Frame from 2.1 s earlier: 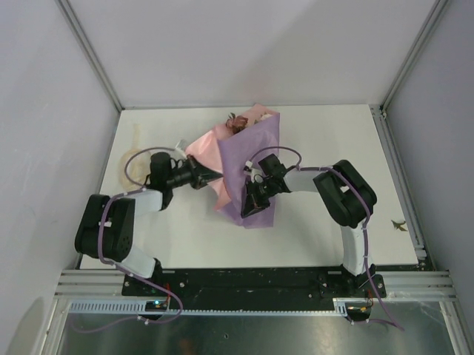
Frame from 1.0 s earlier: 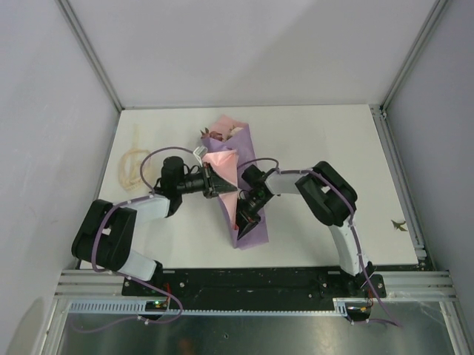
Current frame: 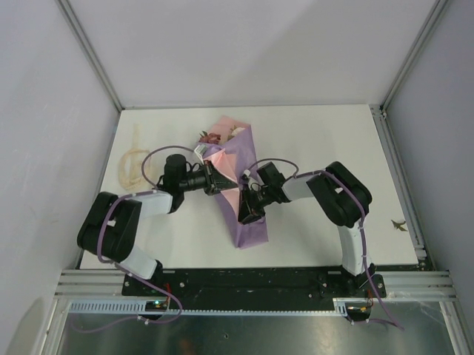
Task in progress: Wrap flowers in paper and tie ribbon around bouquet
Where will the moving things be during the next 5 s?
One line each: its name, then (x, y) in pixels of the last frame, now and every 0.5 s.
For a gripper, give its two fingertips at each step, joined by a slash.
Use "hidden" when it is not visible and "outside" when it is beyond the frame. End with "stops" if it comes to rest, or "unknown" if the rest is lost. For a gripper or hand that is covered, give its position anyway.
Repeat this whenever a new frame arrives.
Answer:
flower bouquet in purple paper: (238, 176) (237, 176) (237, 176) (238, 176) (238, 176) (237, 174) (241, 174) (241, 174) (241, 173) (242, 169) (244, 166)
robot's left gripper: (237, 185)/(237, 185) (239, 187)/(239, 187) (248, 188)/(248, 188) (252, 192)/(258, 187) (251, 194)/(260, 186) (252, 192)/(260, 186) (235, 181)/(241, 179) (215, 193)/(223, 187) (224, 188)/(230, 184) (231, 180)/(231, 180) (232, 177)/(233, 177)
robot's right gripper: (235, 224)/(237, 225) (239, 211)/(241, 211) (258, 201)/(260, 202) (261, 199)/(270, 205) (254, 196)/(263, 203) (257, 206)/(257, 206) (260, 211)/(260, 211) (260, 211)/(260, 211) (261, 210)/(261, 210) (256, 196)/(264, 202) (260, 185)/(267, 189)

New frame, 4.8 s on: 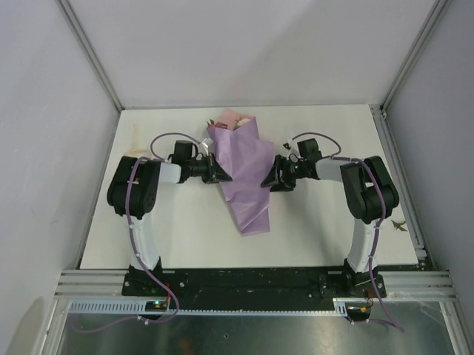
robot's left gripper: (232, 180)/(232, 179) (226, 187)/(233, 183) (230, 197)/(237, 192) (218, 188)/(226, 181) (230, 208)/(234, 206) (216, 200)/(222, 198) (246, 223)/(247, 223) (247, 226)/(248, 226) (247, 225)/(248, 225) (235, 210)/(238, 207) (226, 178)/(229, 175)
robot's right gripper: (262, 186)/(270, 190) (263, 190)/(263, 190) (263, 191)/(263, 191) (262, 195)/(262, 195) (262, 195)/(262, 195) (262, 196)/(262, 196) (262, 197)/(262, 197) (272, 176)/(278, 180) (252, 211)/(255, 212) (253, 219)/(255, 219) (255, 218)/(256, 218)

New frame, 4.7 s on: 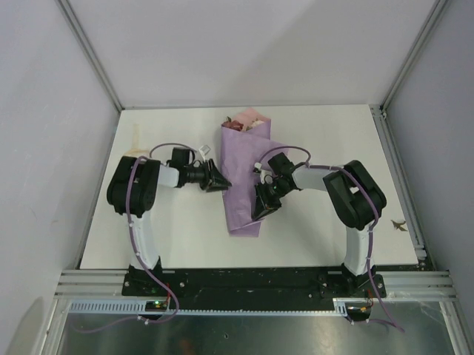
flower bouquet in purple paper: (249, 167) (243, 169) (238, 172) (245, 168) (246, 168) (248, 167) stops
cream ribbon: (134, 164) (134, 164) (134, 164) (134, 164) (134, 164) (135, 165) (137, 168) (139, 170) stops
robot's left gripper: (228, 188)/(231, 185) (225, 191)/(228, 188) (232, 206)/(235, 204) (216, 190)/(220, 186) (234, 184)/(237, 183) (226, 164)/(230, 159) (153, 139)/(167, 135) (139, 187)/(150, 192) (147, 167)/(156, 173) (149, 170)/(153, 173) (153, 170)/(159, 174)

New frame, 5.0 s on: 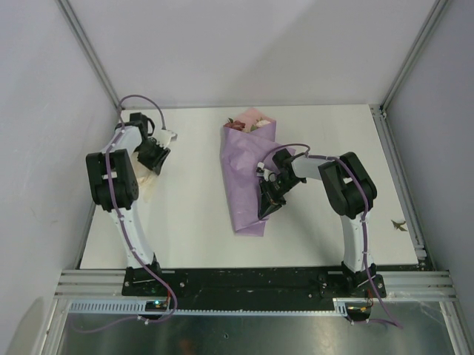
cream ribbon: (141, 172) (147, 173) (167, 181) (194, 203) (199, 208) (199, 208) (199, 208) (199, 208) (199, 208) (213, 202) (228, 196)
robot's left gripper: (153, 170)/(159, 174) (160, 174)/(160, 174) (210, 201)/(210, 201) (226, 227)/(229, 239) (229, 211)/(240, 209) (245, 199)/(250, 195) (245, 197)/(245, 197) (245, 197)/(245, 197) stops
robot's right gripper: (260, 218)/(260, 218) (260, 218)/(260, 218) (260, 218)/(260, 218) (260, 218)/(260, 218) (259, 218)/(259, 218) (258, 219)/(258, 219) (260, 219)/(265, 217) (250, 270)/(242, 256) (236, 270)/(230, 263) (257, 256)/(257, 256) (289, 233)/(289, 233)

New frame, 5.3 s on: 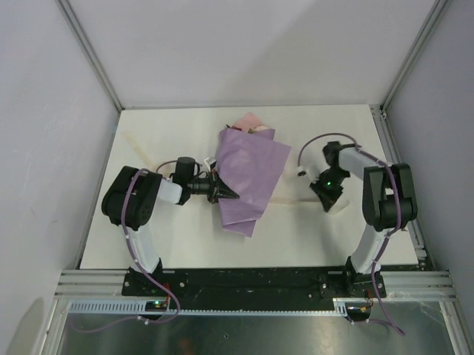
cream ribbon: (238, 192) (261, 183) (264, 183) (246, 182) (241, 186) (236, 189) stops
robot's left gripper: (239, 196)/(239, 196) (230, 203)/(230, 203) (228, 204)/(228, 204) (230, 203)/(230, 203) (230, 204)/(233, 202) (214, 198)/(221, 195) (213, 171)/(221, 182) (230, 176)/(231, 189) (225, 171)/(226, 187) (236, 169)/(235, 185) (243, 185)/(243, 185)
robot's right gripper: (326, 210)/(326, 210) (375, 186)/(375, 186) (385, 181)/(385, 181) (276, 176)/(276, 176) (230, 183)/(230, 183) (232, 185)/(232, 185) (230, 182)/(230, 182) (228, 184)/(228, 184) (233, 190)/(233, 190) (234, 191)/(234, 191) (245, 181)/(248, 181)

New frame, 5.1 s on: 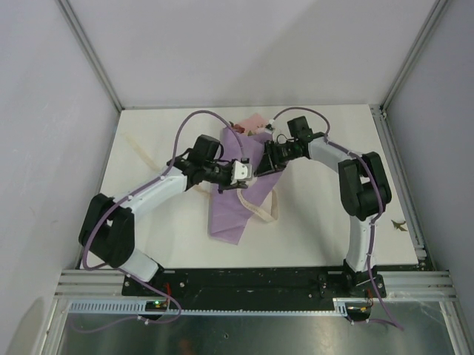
flower bouquet in purple paper: (241, 176) (243, 176) (246, 175) (248, 175) (250, 176) (252, 180) (253, 185) stops
cream ribbon: (238, 191) (230, 178) (231, 170) (230, 164) (222, 172) (212, 184) (204, 197) stops
robot's left gripper: (247, 187)/(247, 187) (263, 154)/(263, 154) (263, 126)/(263, 126) (264, 103)/(264, 103) (218, 116)/(218, 116) (166, 183)/(166, 183) (137, 194)/(156, 191) (125, 139)/(141, 130) (143, 153)/(154, 142) (154, 153)/(159, 146) (173, 136)/(173, 136)
robot's right gripper: (253, 175)/(256, 176) (252, 187)/(254, 186) (256, 185)/(258, 184) (258, 186)/(260, 185) (259, 187)/(261, 186) (261, 190)/(263, 189) (262, 198)/(263, 197) stops

